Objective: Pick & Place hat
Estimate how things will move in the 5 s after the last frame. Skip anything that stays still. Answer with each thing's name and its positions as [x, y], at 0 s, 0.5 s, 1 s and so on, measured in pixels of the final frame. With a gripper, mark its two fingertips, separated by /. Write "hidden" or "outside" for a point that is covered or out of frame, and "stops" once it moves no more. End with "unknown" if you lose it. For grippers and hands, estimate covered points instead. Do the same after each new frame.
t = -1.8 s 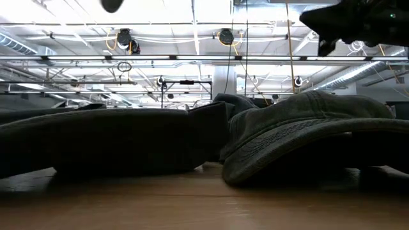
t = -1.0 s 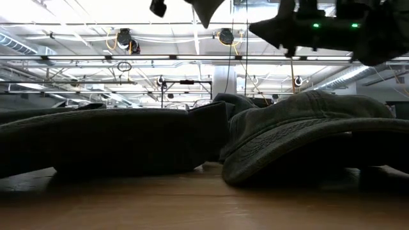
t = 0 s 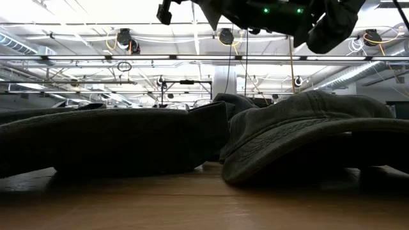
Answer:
gray baseball cap: [211, 3] [209, 17] [217, 31] [245, 32] [251, 80] [252, 95] [252, 103] [251, 109] [251, 112] stops
robot's left gripper: outside [200, 1]/outside outside [168, 3]/outside [163, 12]/outside stops
robot's right gripper: [213, 4]/[217, 7] [211, 19]/[211, 19] [244, 26]/[244, 26] [289, 1]/[289, 1] [283, 60]/[283, 61] [277, 90]/[277, 91] [275, 84]/[280, 96] [284, 86]/[293, 94] [279, 83]/[282, 84] [267, 107]/[267, 107] [268, 119]/[268, 119]

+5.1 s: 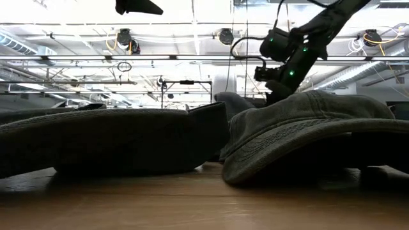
olive green baseball cap: [316, 136] [316, 136] [316, 136] [316, 136] [316, 136] [316, 136] [316, 136] [316, 136] [319, 140] [325, 133] [328, 72]
robot's left gripper: [163, 13]/outside [163, 13]/outside [163, 12]/outside [165, 9]/outside outside [120, 12]/outside [121, 22]/outside stops
robot's right gripper: [269, 129]/[269, 129] [268, 101]/[268, 101] [268, 58]/[268, 58] [288, 17]/[288, 17] outside outside outside [362, 68]/[343, 78] [355, 121]/[335, 126] [355, 129]/[353, 129] [339, 30]/[338, 30]

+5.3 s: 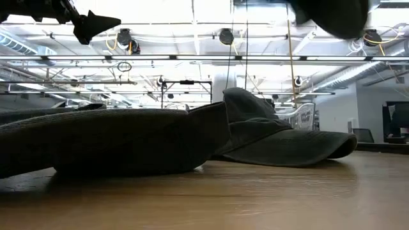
olive green baseball cap: [329, 5] [254, 3] [226, 6] [222, 2] [226, 0] [225, 0] [227, 0] [239, 0] [229, 0] [204, 1] [165, 1]
robot's left gripper: [121, 20]/outside [128, 24]/outside [148, 43]/[152, 9] [181, 17]/outside [217, 11]/outside [219, 14]/outside outside outside outside outside outside
robot's right gripper: outside outside outside outside outside outside outside outside outside outside outside/[231, 0]

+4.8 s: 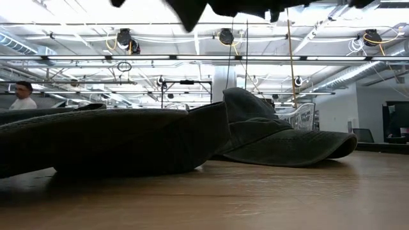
olive green baseball cap: [187, 1] [146, 1] [159, 6] [168, 8] [172, 10] [174, 10] [172, 3] [181, 0] hidden hidden hidden
robot's left gripper: outside outside outside outside outside outside outside [145, 2]/outside outside outside outside
robot's right gripper: [227, 4]/[230, 9] outside outside outside outside outside outside outside outside outside outside

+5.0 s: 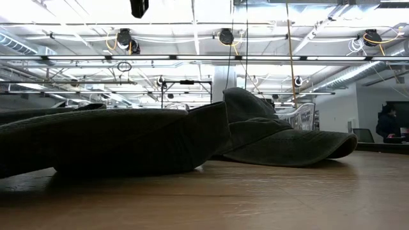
olive green baseball cap: hidden [185, 0] [150, 49] [142, 91] [139, 107] [138, 109] [137, 113] [139, 115] [144, 114] [147, 113] [151, 113]
robot's left gripper: outside outside [109, 28]/[109, 27] [122, 71]/[122, 71] [122, 90]/[124, 89] [116, 91]/[130, 77] [106, 68]/[124, 51] [102, 91]/[121, 83] [118, 121]/[135, 118] [132, 105]/[149, 98] [140, 101]/[145, 99]
robot's right gripper: outside outside [217, 2]/[223, 10] outside/[221, 7] outside/[221, 8] [217, 2]/[222, 10] [220, 8]/[224, 15] [221, 4]/[226, 12] stops

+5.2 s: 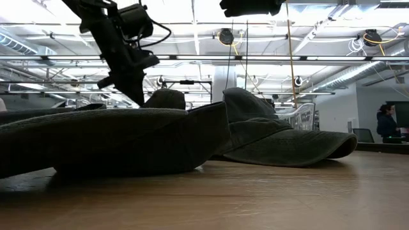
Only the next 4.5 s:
robot's left gripper: [144, 105]/[145, 104] [154, 122]/[154, 122] [147, 125]/[147, 125] [151, 101]/[151, 100] [131, 129]/[131, 129] [144, 97]/[145, 96] [136, 9]/[136, 8] outside outside outside
robot's right gripper: [223, 7]/[227, 14] [223, 7]/[227, 15] [223, 8]/[227, 15] [224, 10]/[228, 17] [223, 8]/[227, 16] [226, 19]/[230, 26] [280, 35]/[269, 49] [319, 28]/[294, 48] [345, 1]/[315, 16] [378, 96]/[351, 93]

